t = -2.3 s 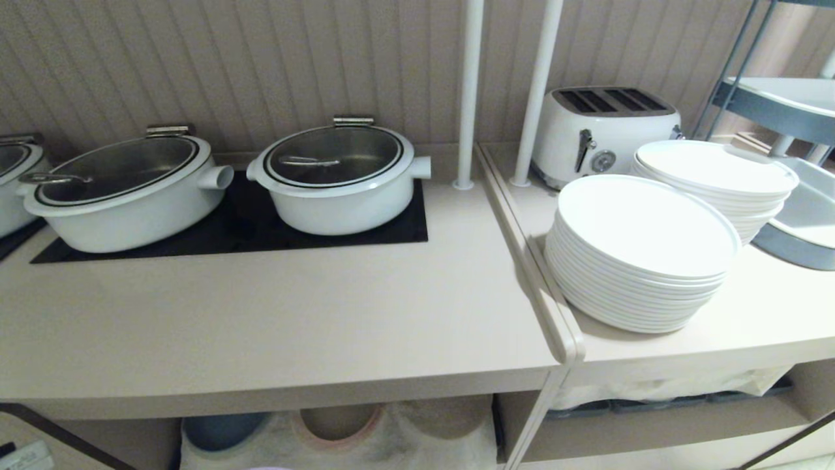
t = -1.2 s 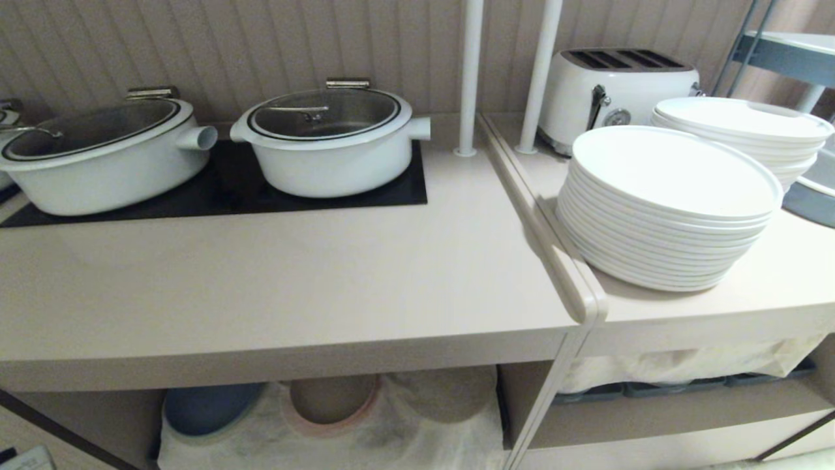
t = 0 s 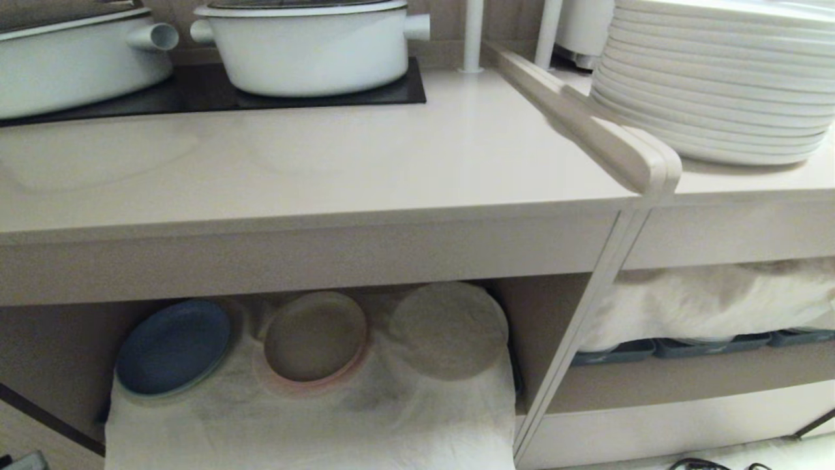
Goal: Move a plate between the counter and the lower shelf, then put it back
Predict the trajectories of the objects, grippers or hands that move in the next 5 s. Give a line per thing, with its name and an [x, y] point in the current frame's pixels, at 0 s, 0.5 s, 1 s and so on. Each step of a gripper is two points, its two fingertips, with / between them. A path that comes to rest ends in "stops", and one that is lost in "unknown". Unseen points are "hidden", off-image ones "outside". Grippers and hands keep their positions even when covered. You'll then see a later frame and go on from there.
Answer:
purple plate: hidden hidden hidden hidden hidden [273, 468] [278, 463] [285, 457] stops

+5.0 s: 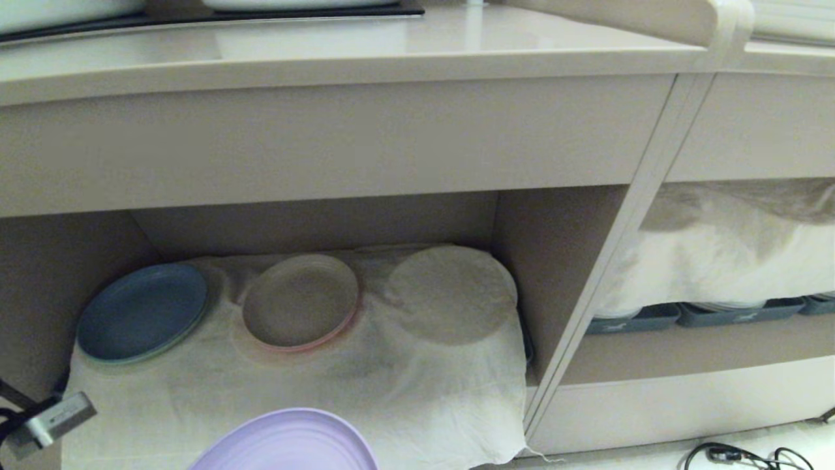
purple plate: [283, 458] [284, 463] [284, 463] [285, 464] [287, 465] [287, 466] [287, 465] [287, 466] [287, 458] [291, 436] [310, 396]
robot's left gripper: outside outside outside outside outside outside outside outside outside outside [233, 406]/[236, 404]

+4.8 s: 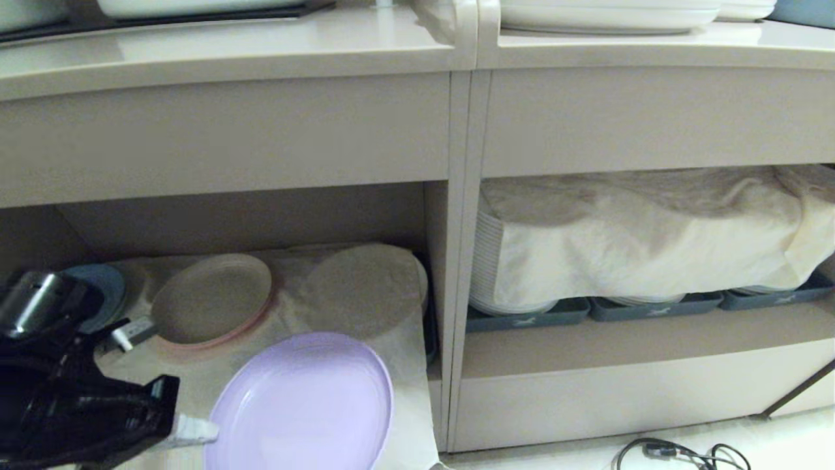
purple plate: [299, 411] [327, 372] [330, 351] [318, 342] [316, 336] [323, 327] [331, 320] [340, 315] [341, 311] [348, 309] [353, 305]
robot's left gripper: [211, 437]/[214, 435] [252, 386]/[255, 384] [261, 372]/[263, 369] [251, 370]/[253, 368] [252, 367]/[254, 364] [260, 368]/[263, 365] [274, 354]/[276, 352] [282, 348]/[285, 345] [287, 341]/[289, 338] [293, 342]/[295, 340] [301, 333]/[303, 330]

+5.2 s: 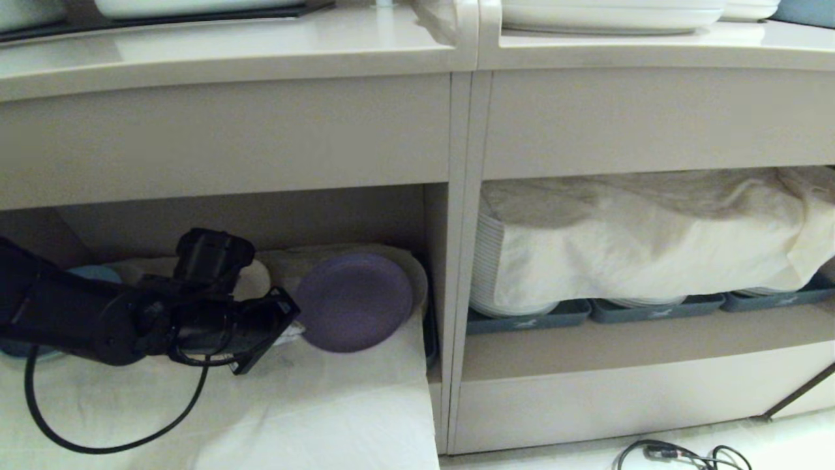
robot's left gripper: [301, 333]/[303, 331] [303, 327]/[305, 325] [307, 323]/[309, 321] [306, 329]/[315, 318] [296, 341]/[325, 307] [287, 348]/[324, 303] [270, 368]/[313, 317] [247, 392]/[296, 334] [234, 400]/[264, 366] [195, 418]/[197, 417] [136, 464]/[139, 463]

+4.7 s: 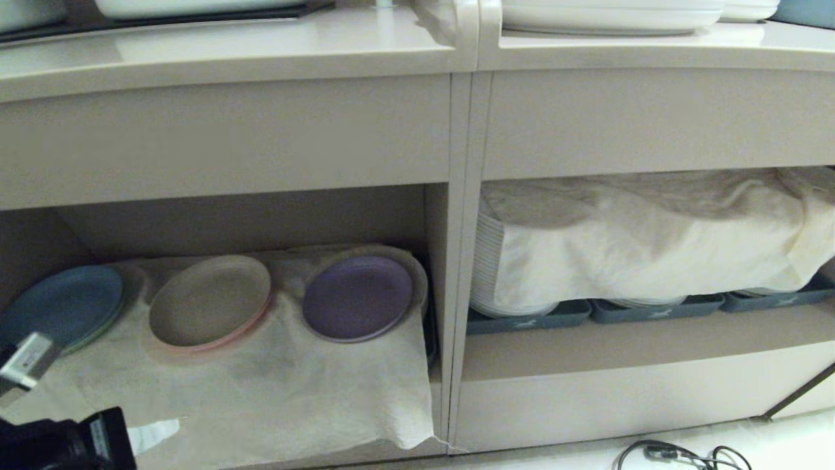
robot's left gripper: [174, 428]/[176, 427] outside outside outside outside outside outside outside outside outside outside

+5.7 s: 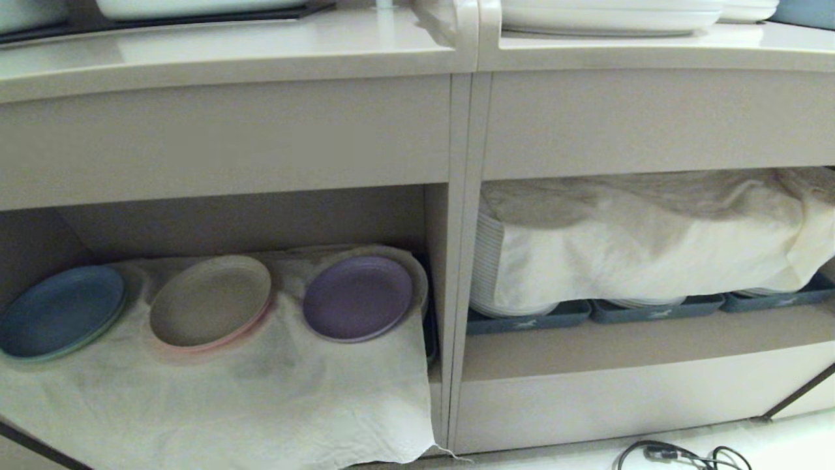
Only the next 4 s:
robot's left gripper: outside outside outside outside [148, 427]/[150, 427] [183, 413]/[185, 413] [217, 384]/[219, 383] [249, 372]/[250, 371] [265, 367]/[267, 366]

